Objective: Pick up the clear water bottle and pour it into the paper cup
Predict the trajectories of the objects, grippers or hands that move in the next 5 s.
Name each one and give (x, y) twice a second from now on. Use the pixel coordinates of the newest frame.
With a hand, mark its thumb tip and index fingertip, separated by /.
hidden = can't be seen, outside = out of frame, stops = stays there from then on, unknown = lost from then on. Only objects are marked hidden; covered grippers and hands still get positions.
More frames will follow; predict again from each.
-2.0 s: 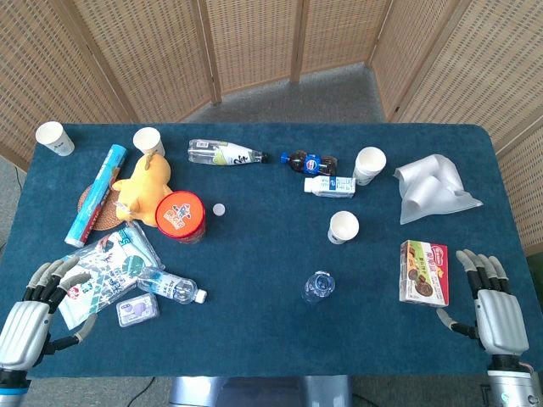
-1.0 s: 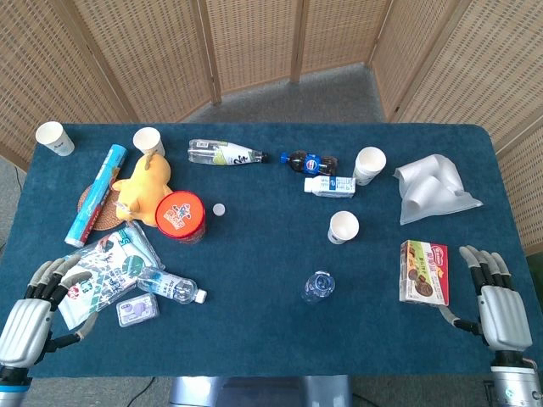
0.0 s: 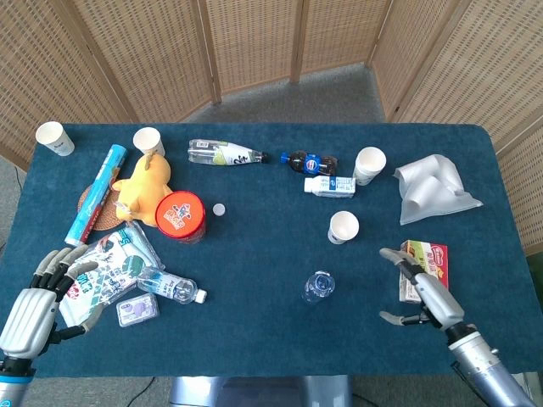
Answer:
clear uncapped water bottle: (317, 288) (317, 288) (317, 288) (317, 288) (317, 288) (317, 288) (321, 289) (324, 293) (337, 287) (362, 268) (383, 248)
left robot hand: (101, 305)/(96, 265) (97, 306)/(92, 265) (93, 307)/(88, 265) (87, 307)/(80, 266) (81, 308)/(73, 267) (76, 309)/(67, 269) (71, 309)/(62, 269) (72, 308)/(63, 268) (73, 309)/(64, 269) (76, 308)/(68, 267) (82, 306)/(75, 264)
right robot hand: (381, 314)/(382, 251) (359, 319)/(356, 257) (342, 320)/(337, 260) (330, 318)/(325, 260) (321, 315)/(316, 258) (310, 311)/(304, 255) (305, 302)/(301, 275) (307, 300)/(309, 284) (319, 294)/(323, 280) (343, 274)/(348, 259) (363, 254)/(368, 236)

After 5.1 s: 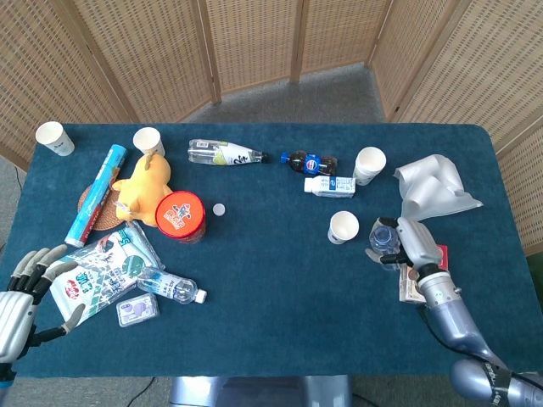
clear uncapped water bottle: (386, 245) (383, 231) (376, 225) (378, 218) (382, 215) stops
right robot hand: (367, 251)/(372, 232) (364, 240)/(371, 215) (359, 236)/(362, 211) (363, 230)/(364, 204) (368, 228)/(366, 200) (369, 228)/(364, 198) (367, 226)/(360, 195) stops

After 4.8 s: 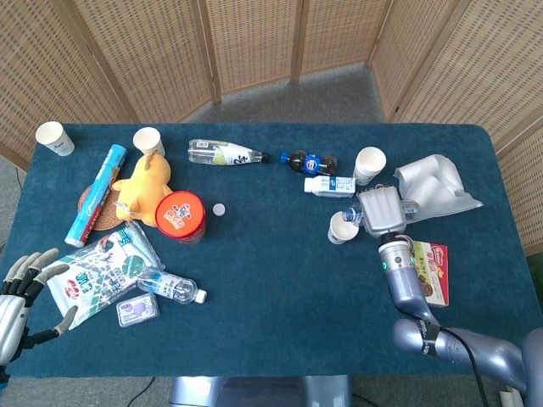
clear uncapped water bottle: (382, 212) (386, 212) (388, 213) (385, 211) (388, 210) (389, 208) (391, 206) (393, 205) (392, 206) (389, 211) (384, 217)
robot's right hand: (372, 213) (379, 212) (379, 212) (376, 212) (379, 211) (380, 210) (382, 207) (384, 207) (384, 207) (380, 212) (374, 217)

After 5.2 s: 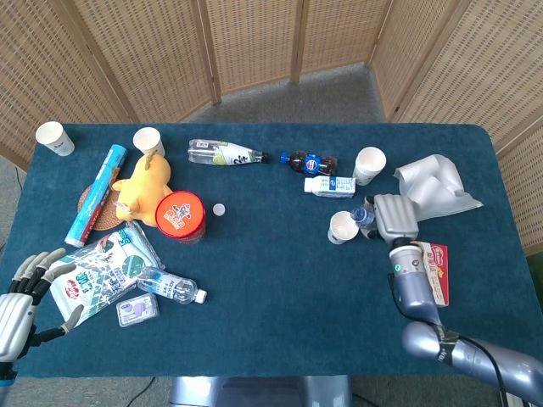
clear uncapped water bottle: (381, 219) (369, 231) (350, 251) (335, 263) (330, 267) (328, 269) (330, 272) (328, 273) stops
right robot hand: (362, 231)/(366, 204) (348, 241)/(354, 218) (330, 258)/(333, 239) (316, 272)/(319, 251) (312, 277)/(313, 258) (310, 280)/(312, 263) (311, 283)/(313, 266) (311, 284)/(312, 267) (310, 284)/(311, 268) stops

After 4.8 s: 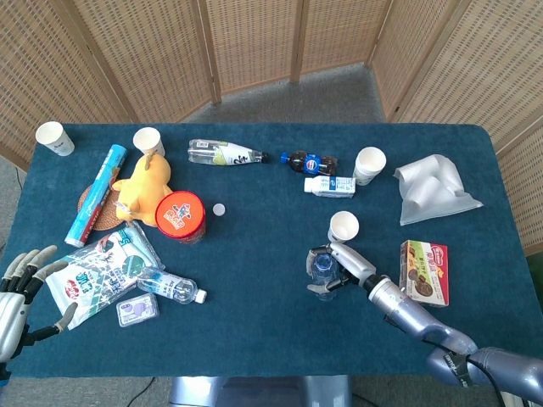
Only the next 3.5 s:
right robot hand: (308, 287)/(308, 270) (311, 288)/(307, 270) (312, 290)/(305, 266) (316, 290)/(303, 253) (316, 287)/(305, 247) (319, 281)/(307, 239) (346, 244)/(340, 209) (384, 221)/(387, 192)

